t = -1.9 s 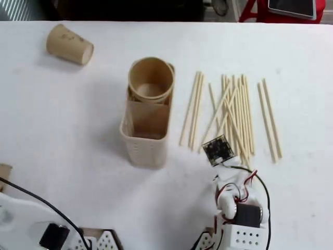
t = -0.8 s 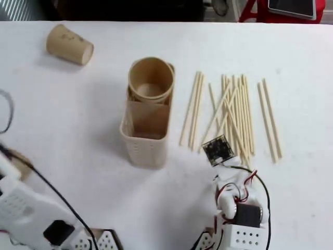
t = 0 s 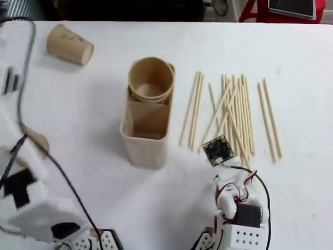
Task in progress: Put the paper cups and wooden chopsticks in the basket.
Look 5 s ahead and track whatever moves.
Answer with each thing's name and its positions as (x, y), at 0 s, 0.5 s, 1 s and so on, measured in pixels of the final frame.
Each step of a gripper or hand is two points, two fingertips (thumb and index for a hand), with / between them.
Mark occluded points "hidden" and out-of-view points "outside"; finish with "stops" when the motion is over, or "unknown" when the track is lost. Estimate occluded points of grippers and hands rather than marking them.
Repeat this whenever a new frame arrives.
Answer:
brown paper cup: (27, 145) (27, 144) (25, 142) (44, 122) (66, 113) (69, 105) (73, 98) (55, 100) (71, 59) (100, 59) (124, 70)
left gripper: (0, 108)/(8, 100) (0, 147)/(7, 141) (0, 147)/(6, 141) (22, 123)/(33, 119) (27, 120)/(41, 115) (45, 115)/(55, 113) (63, 110)/(70, 110) (53, 109)/(59, 109) (64, 80)/(69, 83) (92, 77)/(97, 81) (116, 82)/(120, 86)

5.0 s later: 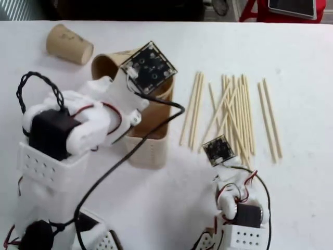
brown paper cup: (124, 70) (140, 74) (150, 80) stops
left gripper: (116, 82)/(120, 86) (119, 77)/(128, 86) (117, 65)/(130, 78) (117, 65)/(131, 77) (117, 65)/(132, 75) (102, 91)/(117, 99) (83, 124)/(97, 130) (74, 149)/(86, 152) (79, 156)/(86, 158) stops

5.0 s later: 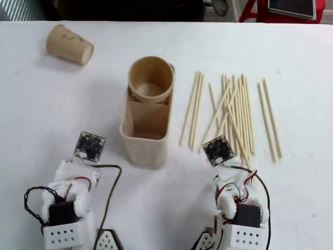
brown paper cup: (69, 45) (69, 45) (69, 45) (69, 45) (69, 45) (69, 45) (69, 45) (69, 45) (69, 45) (73, 52) (83, 91)
left gripper: (79, 156)/(86, 158) (79, 156)/(86, 158) (79, 156)/(86, 158) (79, 156)/(86, 158) (79, 156)/(86, 158) (79, 156)/(86, 158) (79, 158)/(86, 160) (80, 160)/(87, 162) (72, 164)/(79, 165) stops
human hand: outside outside outside outside outside outside outside (38, 60)/(35, 45) (54, 64)/(53, 49) (65, 76)/(68, 56) outside

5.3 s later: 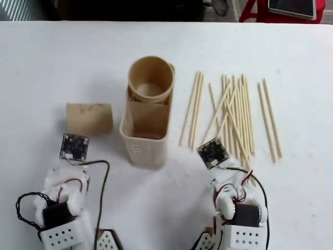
brown paper cup: (89, 119) (89, 118) (89, 118) (89, 118) (89, 118) (89, 118) (89, 118) (89, 118) (90, 117) (93, 109) (78, 84)
left gripper: (70, 165)/(77, 166) (70, 165)/(77, 166) (70, 165)/(77, 166) (70, 165)/(77, 166) (66, 158)/(74, 160) (60, 147)/(68, 148) (57, 129)/(69, 131) (58, 116)/(74, 120) (66, 115)/(78, 124) (77, 114)/(82, 121) (67, 96)/(72, 100)

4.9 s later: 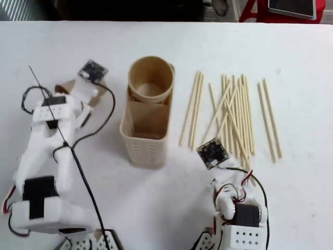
brown paper cup: (82, 95) (65, 39) (121, 55) (126, 63) (134, 66) (139, 65) (139, 60) (140, 64) stops
left gripper: (70, 104)/(75, 108) (56, 67)/(61, 70) (102, 80)/(106, 84) (106, 80)/(111, 85) (108, 78)/(115, 86) (109, 74)/(118, 84) (108, 68)/(118, 78) (104, 77)/(114, 87) (105, 83)/(115, 92) (111, 83)/(120, 93) (108, 74)/(120, 85)

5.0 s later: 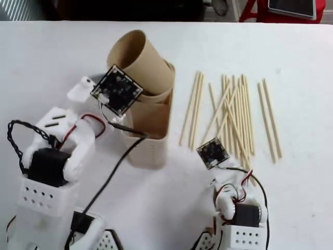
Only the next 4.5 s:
brown paper cup: (140, 64) (147, 63) (141, 66) (139, 68) (139, 67) (140, 66) (144, 70) (148, 75) (151, 78) (151, 78)
left gripper: (108, 74)/(120, 85) (121, 70)/(131, 82) (119, 86)/(129, 95) (105, 104)/(116, 114) (103, 92)/(113, 101) (106, 72)/(114, 80) (91, 85)/(103, 91) (76, 99)/(92, 101) (64, 116)/(81, 117) (59, 130)/(75, 131)
right gripper: (216, 172)/(222, 169) (216, 172)/(222, 169) (216, 172)/(222, 169) (216, 172)/(222, 169) (216, 172)/(222, 169) (216, 172)/(222, 169) (216, 172)/(222, 169) (216, 172)/(222, 169) (215, 170)/(220, 167) (212, 167)/(217, 164)

